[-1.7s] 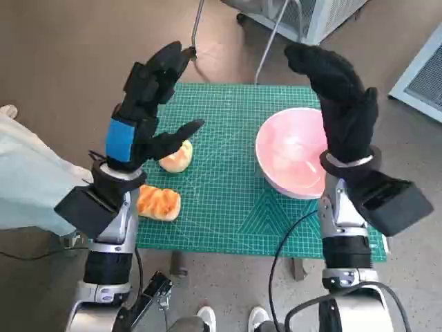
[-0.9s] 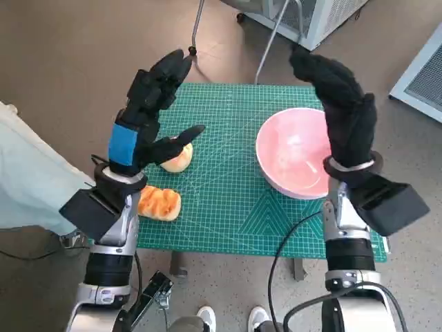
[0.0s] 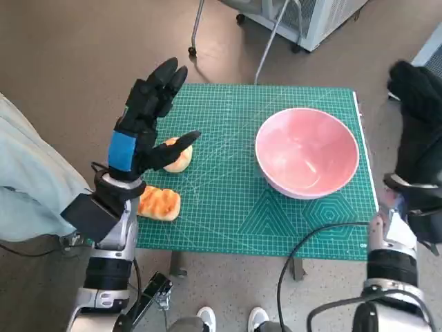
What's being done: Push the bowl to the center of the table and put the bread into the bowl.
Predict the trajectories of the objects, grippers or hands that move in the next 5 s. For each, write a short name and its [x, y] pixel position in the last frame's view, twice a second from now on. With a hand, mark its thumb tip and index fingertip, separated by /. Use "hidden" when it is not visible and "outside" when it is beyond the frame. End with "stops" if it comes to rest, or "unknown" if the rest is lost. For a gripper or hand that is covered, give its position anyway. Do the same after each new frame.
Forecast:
pink bowl: [307, 154] [307, 154] [307, 154] [296, 153] [277, 154] [258, 157] [246, 158] stops
hand on the left: [200, 133]/[186, 67] [196, 133]/[181, 68] [192, 134]/[177, 70] [187, 136]/[173, 73] [180, 140]/[167, 78] [177, 144]/[163, 83] [170, 150]/[156, 90] [143, 166]/[133, 102] [123, 192]/[132, 127] [126, 211]/[150, 154] [138, 224]/[168, 177]
hand on the right: [441, 111]/[392, 68] [430, 120]/[385, 92] [418, 129]/[377, 116] [393, 126]/[362, 118] [374, 117]/[344, 109] [354, 108]/[323, 101] [343, 99]/[311, 94] [352, 76]/[315, 66] [361, 65]/[299, 40] [361, 75]/[280, 41] [358, 87]/[271, 53]

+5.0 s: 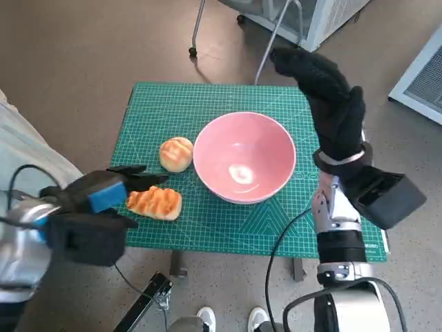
long bread roll: [154, 201] [153, 202] [152, 202] [159, 170] [166, 138] [225, 120] [240, 130] [240, 146] [237, 159] [240, 161] [242, 162]
hand on the left: [138, 224]/[168, 177] [144, 222]/[173, 182] [151, 219]/[178, 187] [156, 190]/[186, 155] [162, 161]/[194, 123] [221, 141]/[258, 104] [237, 152]/[272, 118] [232, 152]/[270, 106] [217, 149]/[257, 92] [176, 141]/[209, 84] [159, 143]/[186, 91]
hand on the right: [358, 87]/[271, 53] [356, 91]/[271, 57] [354, 95]/[271, 61] [357, 94]/[274, 61] [361, 92]/[278, 60] [366, 92]/[282, 59] [375, 95]/[290, 59] [379, 95]/[292, 59] [378, 96]/[291, 60] [380, 97]/[293, 61] [382, 98]/[295, 61]

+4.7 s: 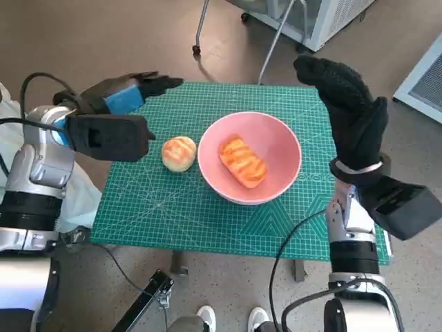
round bread bun: [179, 154] [178, 154] [177, 154] [176, 154] [165, 139] [154, 124] [179, 120] [227, 124] [245, 141] [243, 166] [241, 181]
hand on the left: [155, 137]/[183, 81] [161, 147]/[187, 97] [166, 158]/[192, 113] [171, 168]/[196, 129] [163, 155]/[185, 122] [154, 141]/[175, 114] [177, 138]/[201, 111] [221, 141]/[251, 113] [237, 143]/[270, 107] [234, 144]/[266, 97] [227, 138]/[252, 81]

